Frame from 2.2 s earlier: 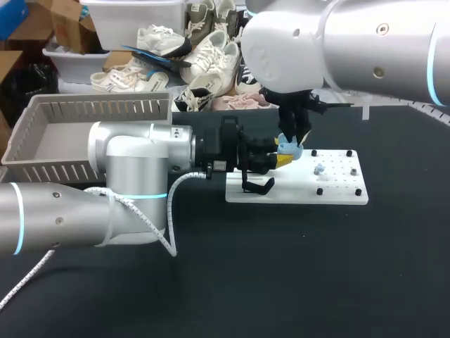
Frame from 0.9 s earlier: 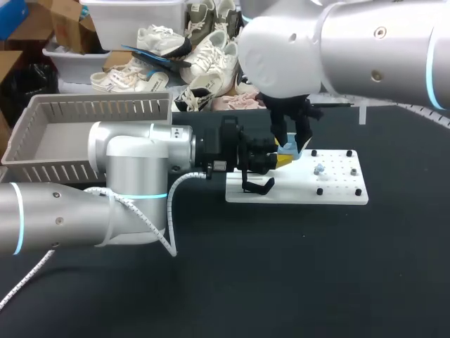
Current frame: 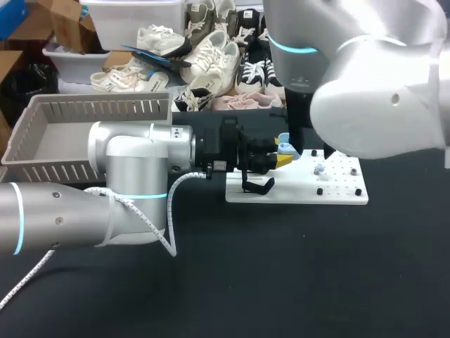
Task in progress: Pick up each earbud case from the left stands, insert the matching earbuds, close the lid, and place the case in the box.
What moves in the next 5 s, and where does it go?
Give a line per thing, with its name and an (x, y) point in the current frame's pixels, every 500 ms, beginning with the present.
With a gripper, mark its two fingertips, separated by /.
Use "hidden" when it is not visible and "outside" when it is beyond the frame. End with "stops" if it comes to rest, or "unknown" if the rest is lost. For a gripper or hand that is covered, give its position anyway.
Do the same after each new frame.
light blue earbud case: (290, 146) (290, 146) (290, 146) (290, 146) (290, 146) (279, 145) (270, 144) stops
light blue earbud: hidden (295, 146) (295, 146) (295, 146) (295, 146) (285, 145) (277, 144) stops
robot's left gripper: (290, 148)/(291, 157) (290, 148)/(291, 157) (290, 148)/(291, 157) (290, 148)/(291, 157) (290, 148)/(291, 157) (280, 145)/(282, 155) (270, 145)/(271, 155) stops
robot's right gripper: (304, 151)/(326, 155) (321, 157)/(341, 162) (319, 162)/(338, 168) (321, 161)/(339, 168) (322, 162)/(339, 168) (321, 163)/(339, 170) (318, 163)/(335, 169) (314, 164)/(332, 170) (317, 162)/(335, 170) (316, 164)/(333, 173) (315, 165)/(331, 174)

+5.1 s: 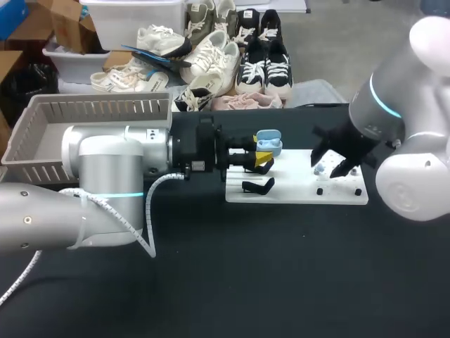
light blue earbud: (319, 168) (319, 168) (319, 168) (319, 168) (319, 168) (319, 168) (324, 172) (321, 177) (319, 182) (297, 166) (274, 149)
robot's right gripper: (316, 165)/(332, 174) (314, 167)/(329, 176) (314, 167)/(327, 175) (315, 168)/(326, 175) (315, 170)/(323, 174) (316, 170)/(321, 173) (321, 174)/(327, 177) (316, 180)/(323, 181) (314, 185)/(321, 185) (294, 168)/(301, 166) (268, 149)/(275, 146)

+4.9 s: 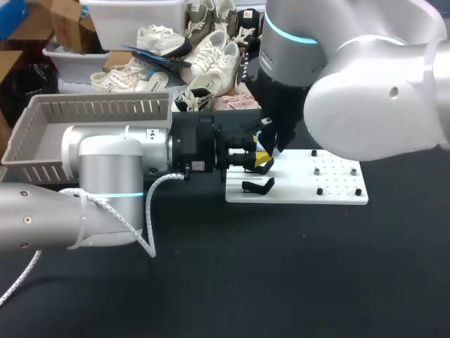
light blue earbud: (275, 151) (271, 142) (270, 139) (269, 139) (269, 139) (270, 139) (269, 140) stops
robot's right gripper: (272, 152)/(279, 150) (266, 143)/(272, 140) (266, 139)/(272, 136) (266, 140)/(271, 137) (264, 140)/(270, 137) (266, 140)/(272, 138) (265, 141)/(271, 139) (265, 143)/(270, 140) stops

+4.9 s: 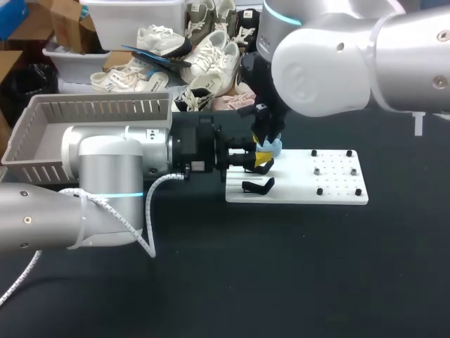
light blue earbud case: (269, 144) (269, 144) (269, 144) (269, 144) (269, 144) (269, 144) (269, 144) (269, 144) (270, 145) (269, 147) (240, 135)
robot's left gripper: (269, 145)/(270, 154) (269, 145)/(270, 154) (269, 145)/(270, 155) (269, 145)/(271, 154) (269, 145)/(271, 154) (269, 145)/(271, 154) (269, 145)/(271, 154) (269, 145)/(271, 154) (269, 145)/(271, 154) (269, 145)/(270, 154) (244, 133)/(246, 142)
robot's right gripper: (262, 143)/(268, 140) (262, 143)/(268, 140) (262, 145)/(268, 143) (263, 143)/(269, 141) (260, 146)/(274, 140) (260, 138)/(275, 132) (269, 119)/(285, 115) (273, 124)/(288, 121) (271, 129)/(286, 127) (273, 132)/(289, 131) (305, 141)/(322, 143)

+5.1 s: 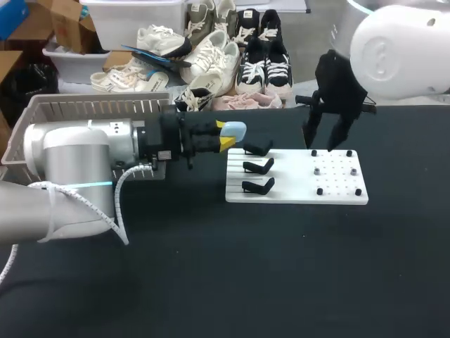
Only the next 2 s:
light blue earbud case: (233, 132) (174, 113) (145, 118) (142, 129) (136, 150)
robot's left gripper: (233, 129)/(235, 139) (173, 110)/(176, 120) (143, 117)/(147, 125) (142, 122)/(146, 131) (147, 106)/(156, 134)
robot's right gripper: (310, 146)/(327, 148) (313, 160)/(331, 164) (313, 169)/(332, 174) (308, 174)/(328, 178) (315, 163)/(334, 167)

